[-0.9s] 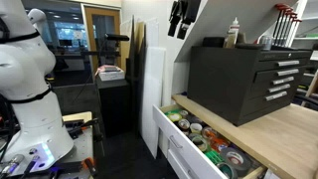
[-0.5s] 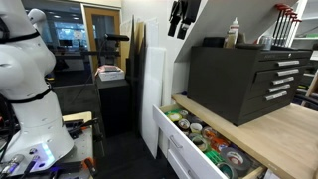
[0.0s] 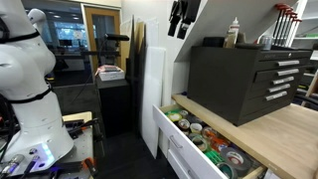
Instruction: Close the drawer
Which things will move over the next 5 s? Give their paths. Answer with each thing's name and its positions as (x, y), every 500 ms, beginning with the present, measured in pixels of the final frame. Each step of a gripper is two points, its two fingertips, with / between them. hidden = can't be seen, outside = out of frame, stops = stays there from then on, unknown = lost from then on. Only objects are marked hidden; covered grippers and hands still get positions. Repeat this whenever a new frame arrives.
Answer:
gripper: (181, 38)/(172, 36) (190, 47)/(179, 44) (186, 73)/(176, 68) (176, 88)/(166, 82) (175, 89)/(166, 83) (172, 103)/(165, 94) (163, 116)/(156, 106) (158, 121)/(151, 112) (158, 122)/(151, 114) (162, 125)/(155, 116) (165, 138)/(158, 129)

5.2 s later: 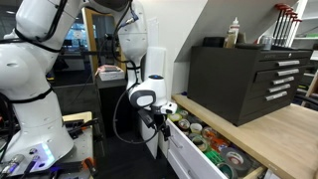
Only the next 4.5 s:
white drawer with metal handle: (200, 143) (200, 143) (200, 143) (200, 143) (201, 143) (204, 142) (209, 142) (216, 141) (219, 141) (221, 140)
gripper: (167, 140)/(159, 131) (171, 140)/(164, 132) (171, 142)/(164, 134) (175, 140)/(168, 131) (179, 138)/(171, 130) (182, 138)/(174, 130) (188, 135)/(179, 127) (195, 130)/(186, 123) (200, 126)/(191, 119) (185, 131)/(177, 123)

